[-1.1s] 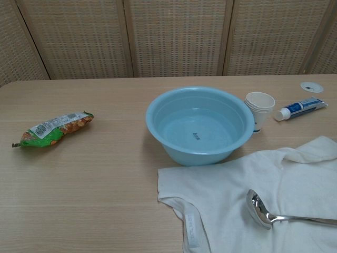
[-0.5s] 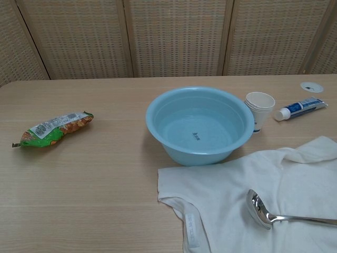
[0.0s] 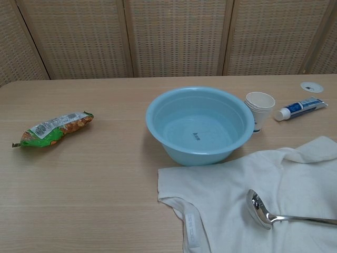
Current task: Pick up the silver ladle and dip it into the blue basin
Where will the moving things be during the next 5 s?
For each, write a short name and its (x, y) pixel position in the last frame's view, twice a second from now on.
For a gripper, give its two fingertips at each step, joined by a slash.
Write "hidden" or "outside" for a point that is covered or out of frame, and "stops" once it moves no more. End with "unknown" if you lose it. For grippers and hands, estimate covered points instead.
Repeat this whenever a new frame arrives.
silver ladle: (279, 213) (279, 213) (279, 213) (279, 213) (277, 213) (273, 207) (270, 194) (260, 156) (239, 107) (223, 107) (217, 120)
robot gripper: outside (336, 212)/(336, 232) (336, 215)/(336, 232) (336, 219)/(336, 229) (336, 210)/(336, 217) (336, 194)/(336, 201) (334, 165)/(336, 173) (318, 117)/(324, 123) (288, 73)/(294, 78) (261, 71)/(268, 75) (250, 83)/(257, 88)

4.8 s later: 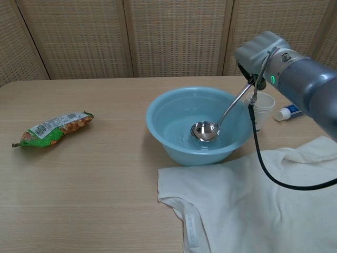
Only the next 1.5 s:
silver ladle: (217, 119) (218, 122) (210, 128) (211, 118)
robot gripper: (251, 81)/(258, 86) (249, 86)/(256, 90) (245, 95)/(251, 100) (250, 84)/(256, 90)

